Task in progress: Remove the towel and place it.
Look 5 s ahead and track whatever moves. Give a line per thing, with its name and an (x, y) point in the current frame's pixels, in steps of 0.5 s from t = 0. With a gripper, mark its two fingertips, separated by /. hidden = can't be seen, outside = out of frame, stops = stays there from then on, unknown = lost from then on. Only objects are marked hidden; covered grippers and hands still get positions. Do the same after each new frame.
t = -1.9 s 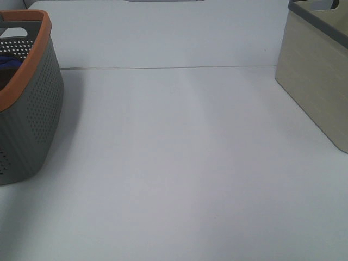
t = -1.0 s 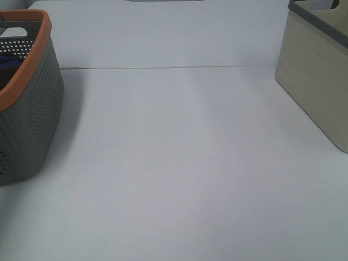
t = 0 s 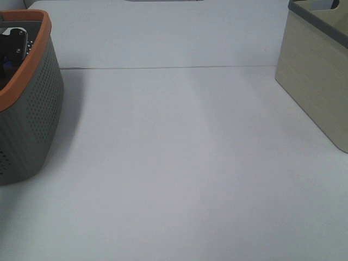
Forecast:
brown towel: (5, 79) (5, 79) (5, 79) (5, 79) (5, 78) hidden hidden hidden hidden (57, 37) (111, 43)
left gripper: (3, 79)/(0, 87) (3, 86)/(0, 92) (2, 90)/(0, 93) (2, 90)/(0, 93) outside outside outside outside outside outside outside

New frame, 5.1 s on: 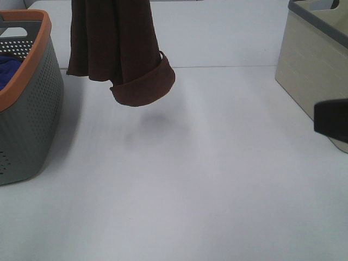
brown towel: (119, 44) (169, 53) (186, 54) (182, 54) (175, 52) (172, 51) (166, 52) (167, 52) (168, 52) (169, 52) (172, 54)
right gripper: (315, 117)/(347, 82) (287, 43)/(310, 14) (247, 41)/(269, 8) (188, 47)/(214, 14) (139, 53)/(170, 21) (145, 59)/(182, 26) (146, 124)/(176, 68) (142, 122)/(176, 67) (139, 120)/(177, 67) (138, 118)/(177, 68) (146, 116)/(178, 77)

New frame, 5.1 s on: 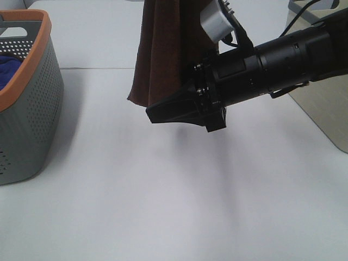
brown towel: (173, 54) (170, 56) (172, 59) (174, 65) (175, 67) (180, 63) (182, 57) (178, 46) (173, 35) (180, 30) (190, 31)
right gripper: (148, 115)/(178, 79) (154, 116)/(176, 90) (162, 104)/(167, 98) (199, 110)/(202, 105) (231, 84)/(234, 78) (244, 41)/(246, 36) (231, 24)/(233, 18) outside outside outside outside

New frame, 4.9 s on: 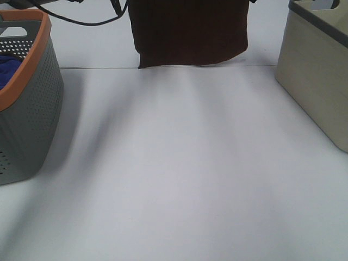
brown towel: (189, 27) (193, 59) (194, 83) (191, 98) (191, 120) (192, 137) (192, 148) stops
left gripper: outside outside (124, 98)/(129, 95) (116, 122)/(121, 119) (106, 152)/(111, 149) (100, 168)/(105, 165) (99, 169)/(103, 165) (99, 170)/(104, 165) (105, 181)/(109, 166) (124, 156)/(126, 141) outside
right gripper: outside outside (254, 88)/(250, 84) (256, 113)/(253, 109) (264, 152)/(267, 150) (268, 179)/(279, 178) (266, 194)/(289, 190) (262, 195)/(294, 190) (262, 195)/(294, 190) (257, 140)/(292, 138) outside

